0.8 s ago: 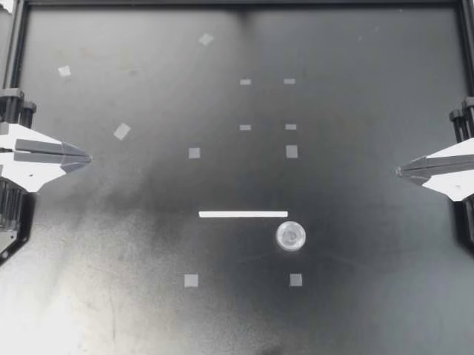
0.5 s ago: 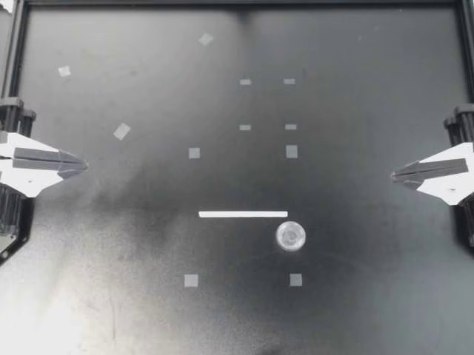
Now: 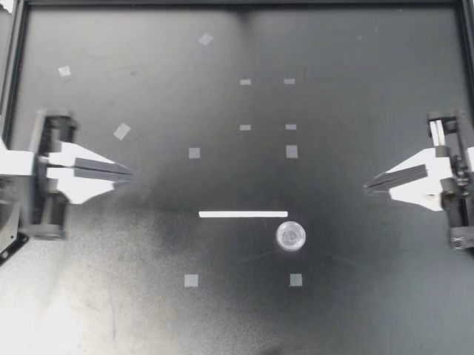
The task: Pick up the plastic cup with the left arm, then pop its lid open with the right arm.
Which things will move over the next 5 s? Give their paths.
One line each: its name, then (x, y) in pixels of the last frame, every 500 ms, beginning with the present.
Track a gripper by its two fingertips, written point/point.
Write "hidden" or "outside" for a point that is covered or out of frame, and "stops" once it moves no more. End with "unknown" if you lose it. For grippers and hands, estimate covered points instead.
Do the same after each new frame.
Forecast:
clear plastic cup: (290, 237) (290, 237) (290, 237) (290, 237) (290, 237) (290, 236) (292, 238) (293, 240) (281, 219) (270, 198) (266, 190)
clear plastic lid: (291, 235) (291, 235) (291, 235) (291, 235) (291, 235) (291, 235) (296, 237) (301, 240) (287, 217) (274, 196) (269, 187)
robot's left gripper: (122, 174)/(122, 174) (199, 192)/(198, 210) (242, 205)/(239, 245) (265, 212)/(262, 258) (280, 216)/(278, 261) (284, 217)/(282, 262) (285, 217)/(283, 262) (288, 232)/(287, 250) (282, 226)/(281, 241) (242, 183)/(244, 199) (254, 186)/(256, 202)
robot's right gripper: (375, 184)/(375, 184) (342, 219)/(342, 219) (317, 230)/(317, 230) (307, 235)/(307, 235) (303, 236)/(303, 236) (303, 237)/(303, 237) (306, 237)/(306, 237) (307, 237)/(307, 237) (308, 230)/(308, 229) (309, 202)/(305, 199) (297, 195)/(284, 197)

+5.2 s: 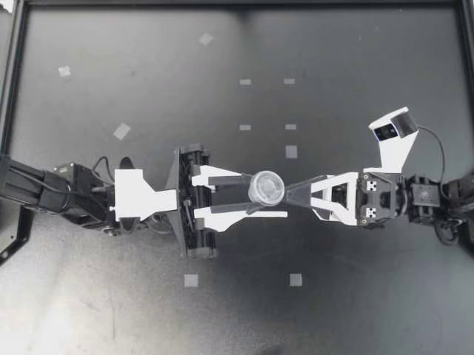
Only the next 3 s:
clear plastic cup: (266, 190) (270, 201) stops
robot's left gripper: (255, 185)/(256, 201) (264, 199)/(265, 212) stops
robot's right gripper: (299, 192)/(283, 192) (352, 163)/(318, 146) (325, 213)/(321, 151) (321, 215)/(318, 153) (319, 216)/(317, 154) stops

